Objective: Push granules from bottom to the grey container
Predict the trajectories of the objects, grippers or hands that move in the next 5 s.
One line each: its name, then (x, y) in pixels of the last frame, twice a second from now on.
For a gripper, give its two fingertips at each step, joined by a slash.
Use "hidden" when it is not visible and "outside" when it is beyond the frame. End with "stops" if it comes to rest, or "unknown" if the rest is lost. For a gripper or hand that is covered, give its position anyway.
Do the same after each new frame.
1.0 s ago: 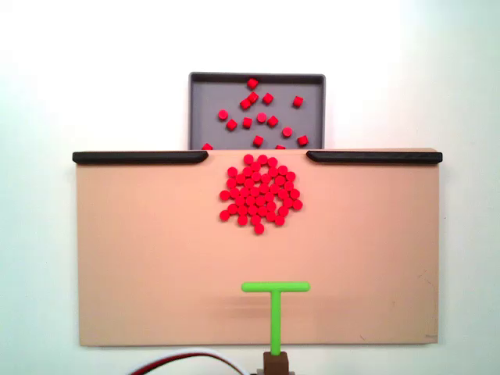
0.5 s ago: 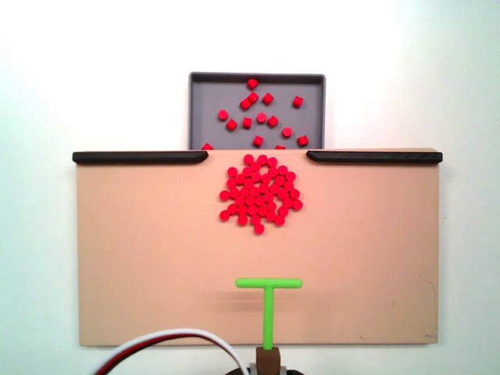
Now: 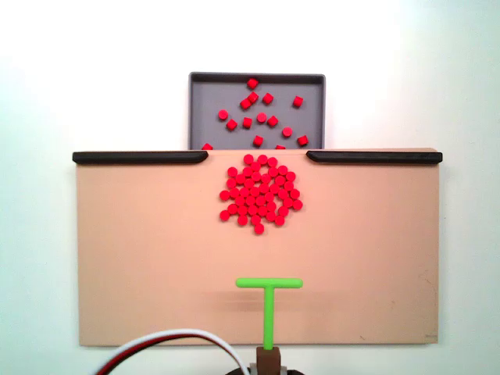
green T-shaped pusher: (269, 326) (271, 326) (267, 326) (273, 326) (274, 326) (269, 316) (258, 297) (257, 279) (258, 261) (259, 244) (263, 258)
pile of red granules: (260, 193) (260, 193) (260, 193) (260, 193) (260, 193) (260, 193) (260, 193) (260, 192) (260, 188) (261, 179) (260, 174)
black robot gripper: (253, 365)/(284, 367) (256, 365)/(287, 368) (252, 365)/(282, 367) (258, 365)/(289, 368) (259, 364)/(290, 366) (256, 348)/(284, 350) (247, 328)/(273, 328) (245, 309)/(271, 309) (246, 291)/(272, 291) (247, 273)/(272, 273) (249, 289)/(277, 290)

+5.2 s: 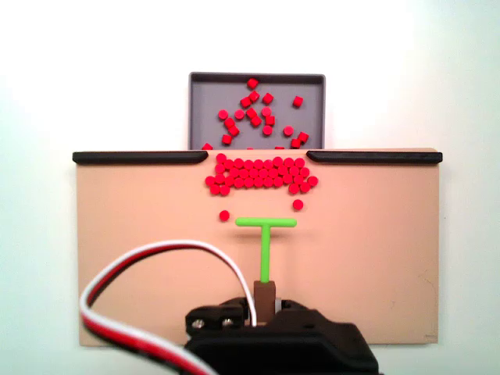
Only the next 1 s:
green T-shaped pusher: (265, 267) (264, 321) (264, 320)
black robot gripper: (251, 299)/(279, 300) (248, 359)/(280, 360) (248, 358)/(280, 360)

